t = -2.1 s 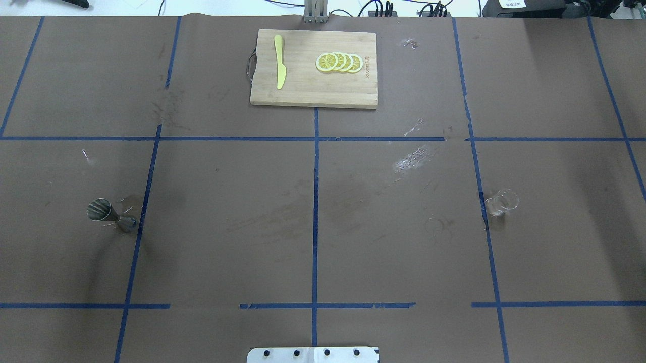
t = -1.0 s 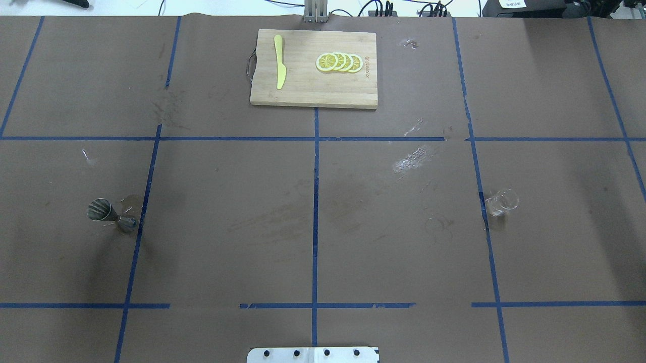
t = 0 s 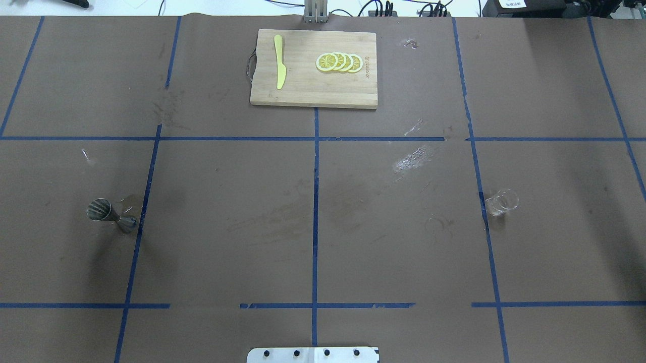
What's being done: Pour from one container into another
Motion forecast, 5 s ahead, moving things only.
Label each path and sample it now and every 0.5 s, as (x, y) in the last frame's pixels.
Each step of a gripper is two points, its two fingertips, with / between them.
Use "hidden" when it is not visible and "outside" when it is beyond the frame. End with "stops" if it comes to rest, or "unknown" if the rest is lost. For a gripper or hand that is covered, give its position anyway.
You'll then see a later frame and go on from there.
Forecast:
robot's left gripper: outside outside outside/(27, 98) (30, 112)/(65, 128) (57, 142)/(95, 154) (76, 175)/(114, 186) (85, 194)/(123, 203) (93, 202)/(131, 210) (92, 204)/(130, 211) (102, 206)/(137, 213) (108, 206)/(135, 212)

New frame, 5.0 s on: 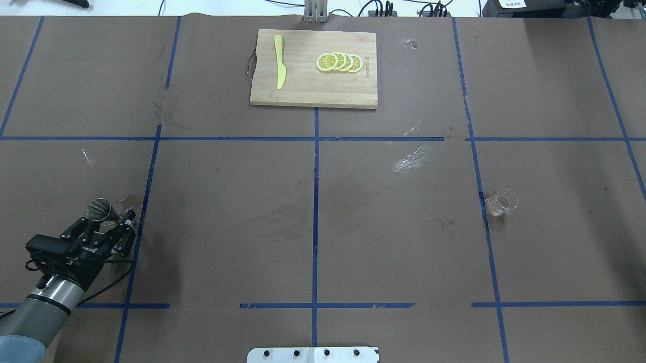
metal jigger: (111, 216) (111, 216) (111, 216) (111, 216) (110, 214) (108, 211) (111, 209) (136, 217) (204, 206) (255, 183) (309, 158)
robot's left gripper: (108, 206)/(135, 212) (112, 206)/(133, 210) (112, 207)/(133, 211) (111, 207)/(132, 211) (113, 206)/(126, 209) (114, 205)/(122, 207) (119, 202)/(128, 205) (163, 215)/(170, 222) (212, 208)/(216, 217) (272, 176)/(274, 186) (316, 160)/(318, 169)

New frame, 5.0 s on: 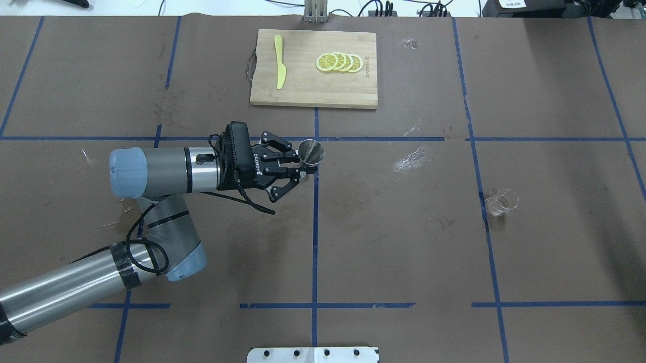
metal jigger: (309, 158) (325, 163) stops
robot's left gripper: (315, 160)/(317, 169) (334, 164)/(336, 174) (335, 161)/(337, 171) (334, 159)/(337, 168) (333, 158)/(336, 167) stops
robot's right gripper: outside outside (616, 125)/outside (566, 149)/(606, 143) (515, 167)/(556, 165) (499, 182)/(541, 180) (493, 194)/(535, 192) (493, 199)/(533, 198) (485, 202)/(524, 200) stops

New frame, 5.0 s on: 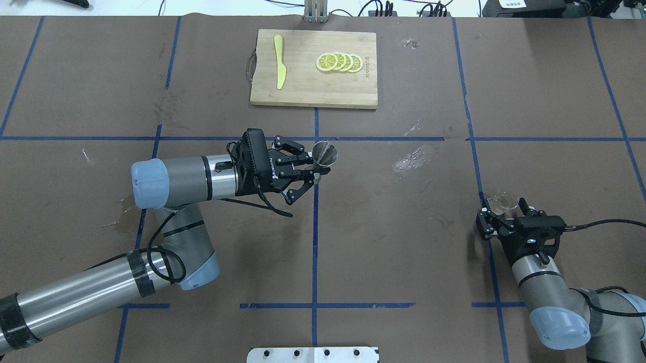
small clear glass cup: (502, 203) (501, 201) (501, 200) (498, 193) (493, 177) (488, 161) (462, 148) (421, 138) (385, 134) (363, 142) (354, 144)
robot's right gripper: (486, 202)/(521, 201) (491, 199)/(511, 199) (490, 196)/(511, 195) (487, 187)/(508, 186) (484, 169)/(506, 165) (475, 156)/(498, 148) (430, 142)/(454, 132) (387, 132)/(411, 121) (369, 138)/(392, 125) (356, 144)/(378, 130) (351, 147)/(372, 132)

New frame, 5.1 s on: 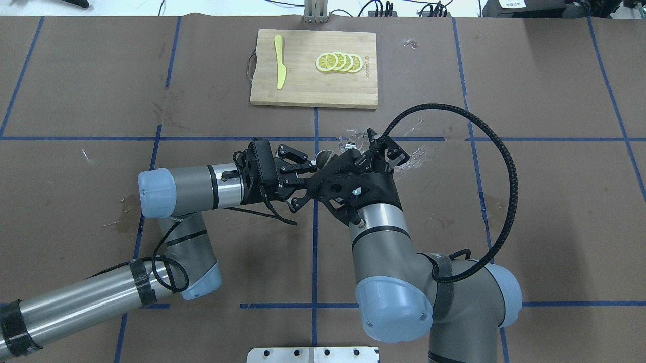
small clear glass cup: (352, 144) (350, 142) (347, 140) (346, 139) (348, 138) (349, 138) (349, 138) (350, 138) (350, 138) (344, 132) (352, 120)
robot's right gripper: (350, 148)/(371, 133) (347, 147)/(366, 131) (350, 146)/(365, 128) (349, 142)/(362, 123) (350, 143)/(361, 123) (353, 143)/(361, 123) (353, 142)/(360, 122) (354, 142)/(358, 122) (353, 142)/(357, 122) (346, 137)/(354, 116) (341, 134)/(357, 114)

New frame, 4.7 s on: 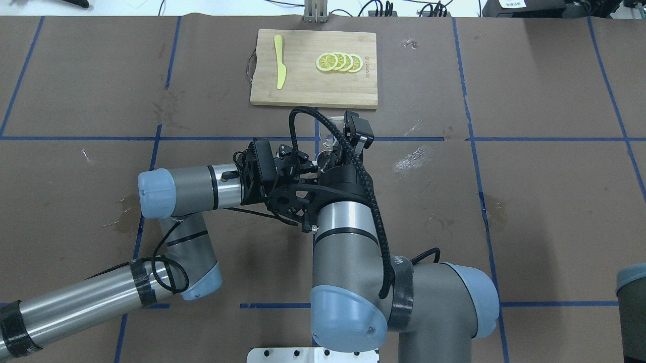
metal jigger: (326, 168) (324, 165) (305, 163) (245, 163) (186, 163) (131, 161) (105, 155) (92, 158) (95, 172) (99, 181) (104, 188)
small clear glass cup: (341, 130) (359, 114) (372, 99) (375, 88) (378, 77) (381, 68) stops
robot's left gripper: (333, 169)/(336, 178) (333, 168)/(335, 177) (324, 160)/(326, 169) (296, 147)/(299, 156) (224, 143)/(226, 152) (145, 161)/(148, 169) (105, 141)/(110, 148) (104, 151)/(111, 155) (105, 164)/(112, 167) (104, 175)/(112, 177) (107, 185)/(116, 187)
robot's right gripper: (341, 135)/(352, 114) (350, 128)/(369, 109) (375, 98)/(395, 79) (378, 76)/(400, 57) stops

